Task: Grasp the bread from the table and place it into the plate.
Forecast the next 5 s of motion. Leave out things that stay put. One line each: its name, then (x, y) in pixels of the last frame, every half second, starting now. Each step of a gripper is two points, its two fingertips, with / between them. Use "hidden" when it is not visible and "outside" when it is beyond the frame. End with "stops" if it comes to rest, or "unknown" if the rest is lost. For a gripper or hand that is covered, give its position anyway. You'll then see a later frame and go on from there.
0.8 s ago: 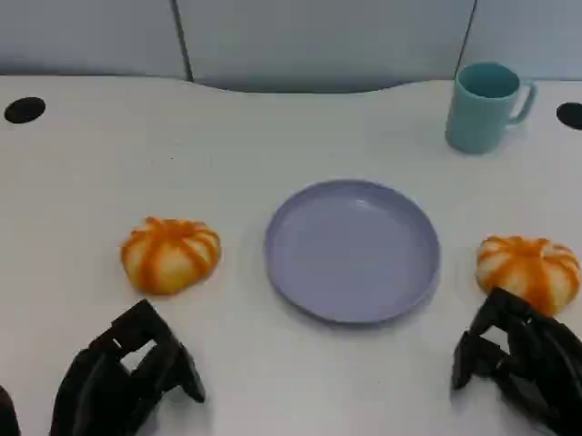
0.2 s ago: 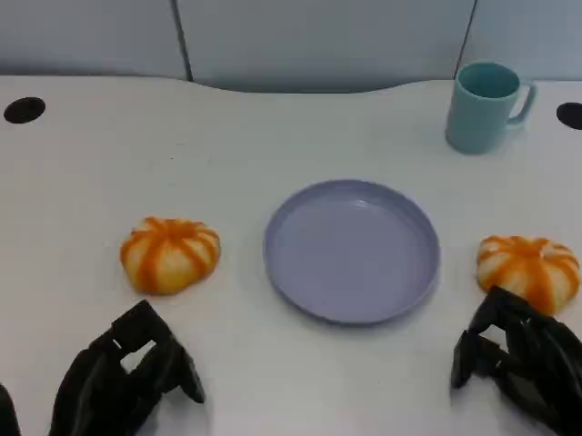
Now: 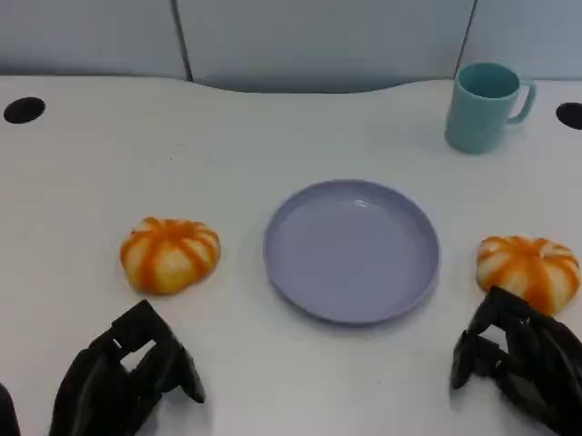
orange striped ring bread: (170, 255) (170, 255) (170, 255) (170, 255) (170, 255) (170, 255) (170, 255) (172, 255) (174, 256) (173, 259) (194, 204)
left gripper: (188, 372)/(201, 400) (188, 363)/(192, 324) (200, 340)/(215, 250) (186, 328)/(214, 221) (167, 317)/(205, 207) (157, 306)/(194, 205) (153, 298)/(189, 211) (152, 290)/(186, 220) (159, 289)/(186, 235) (167, 297)/(181, 243) (186, 245)/(198, 190)

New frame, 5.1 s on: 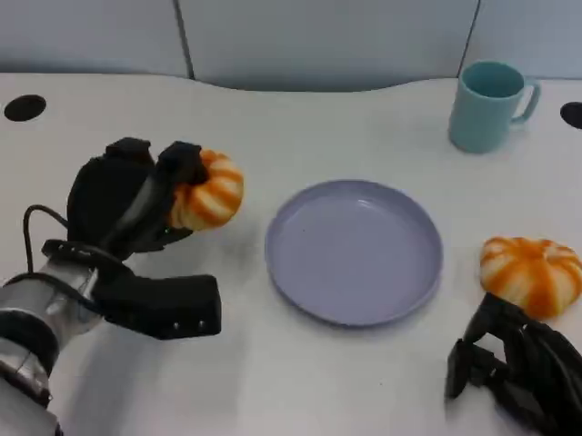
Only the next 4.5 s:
orange striped ring bread: (198, 190) (275, 181) (311, 201) (346, 219) (348, 233) (356, 242) stops
left gripper: (190, 232)/(202, 177) (262, 222)/(277, 165) (291, 234)/(316, 183) (320, 245)/(353, 200) (326, 260)/(362, 219) (333, 257)/(373, 203) (340, 244)/(373, 179) (282, 249)/(308, 183) (239, 312)/(248, 265) (209, 342)/(217, 362)
right gripper: (459, 358)/(450, 397) (458, 359)/(450, 398) (457, 361)/(449, 400) (456, 363)/(447, 403) stops

